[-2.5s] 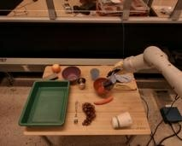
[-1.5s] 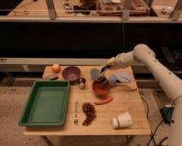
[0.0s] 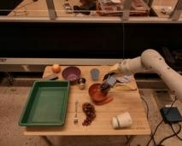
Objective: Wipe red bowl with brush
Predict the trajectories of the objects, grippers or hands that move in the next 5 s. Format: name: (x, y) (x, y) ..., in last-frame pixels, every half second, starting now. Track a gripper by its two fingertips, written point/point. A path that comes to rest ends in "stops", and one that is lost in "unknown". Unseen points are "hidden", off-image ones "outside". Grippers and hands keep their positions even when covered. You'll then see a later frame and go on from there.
dish brush with black handle: (106, 83) (101, 80) (96, 83) (100, 90) (101, 84) (99, 81) (100, 85) (103, 85) (101, 82) (99, 81) (101, 81)
robot's right gripper: (111, 74)/(109, 72) (106, 71)/(104, 70) (101, 75)/(99, 73) (105, 81)/(102, 79) (106, 74)/(104, 72) (102, 73)/(100, 71) (102, 77)/(100, 75) (108, 77)/(105, 76) (105, 72)/(103, 71) (100, 73)/(98, 71) (104, 76)/(102, 75)

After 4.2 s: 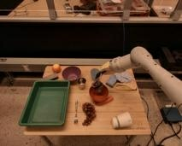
dish brush with black handle: (98, 80) (100, 81) (102, 81) (104, 81) (100, 84) (99, 87) (104, 84) (100, 82) (100, 85) (104, 82) (100, 81)
robot's right gripper: (103, 72)/(101, 70) (101, 75)/(99, 73) (106, 77)/(104, 75) (107, 72)/(105, 71) (101, 73)/(99, 71) (104, 80)/(101, 79) (109, 75)/(107, 73) (101, 72)/(99, 71) (102, 76)/(100, 74) (109, 74)/(107, 72) (104, 72)/(101, 70)

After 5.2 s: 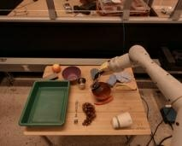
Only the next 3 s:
dish brush with black handle: (97, 81) (102, 82) (107, 82) (103, 86) (104, 90) (105, 86) (100, 85)
red bowl: (101, 91) (101, 91) (101, 91) (102, 92) (102, 93) (102, 95) (103, 95)
orange-red chili pepper: (104, 101) (104, 101) (104, 101) (104, 101) (105, 103) (107, 105) (107, 105)
robot's right gripper: (101, 73)/(99, 71) (107, 76)/(105, 74) (111, 72)/(109, 71) (105, 73)/(103, 72) (107, 81)/(105, 80) (110, 77)/(108, 75) (104, 75)/(102, 74)

